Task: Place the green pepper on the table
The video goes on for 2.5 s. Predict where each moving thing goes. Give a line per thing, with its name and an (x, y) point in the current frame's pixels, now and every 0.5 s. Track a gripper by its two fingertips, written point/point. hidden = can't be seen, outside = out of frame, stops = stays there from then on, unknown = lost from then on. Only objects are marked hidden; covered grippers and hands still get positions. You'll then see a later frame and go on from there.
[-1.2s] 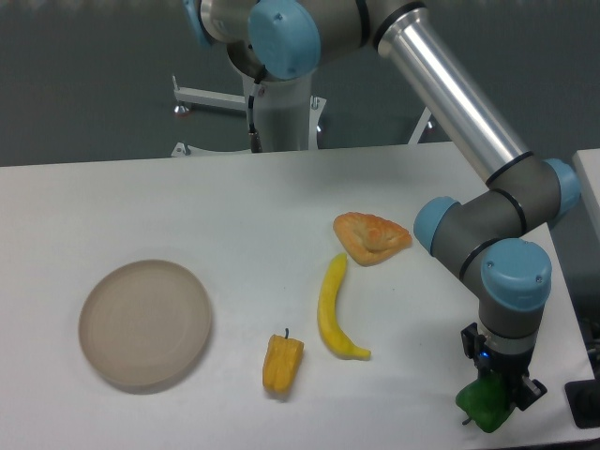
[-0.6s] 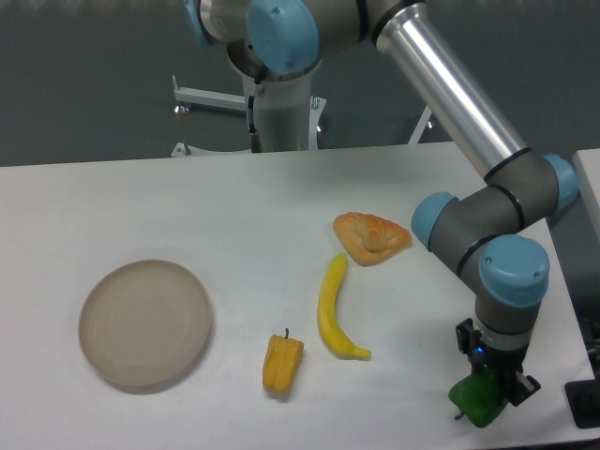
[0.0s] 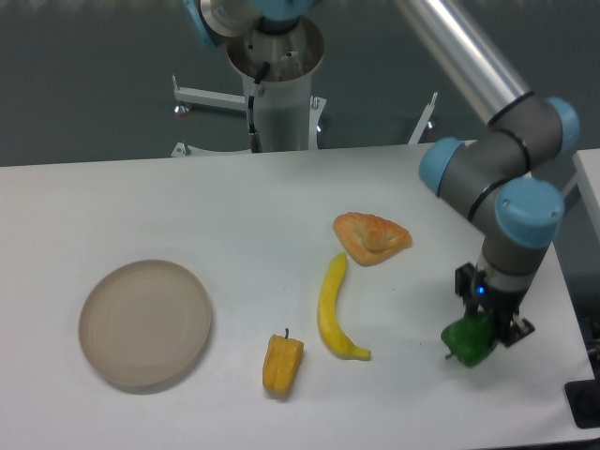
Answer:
green pepper: (468, 340) (460, 298) (445, 286) stops
gripper: (484, 335)/(474, 324) (478, 285)/(469, 275) (459, 283)/(449, 273) (456, 282)/(446, 271) (472, 290)/(442, 260) (498, 292)/(461, 256)

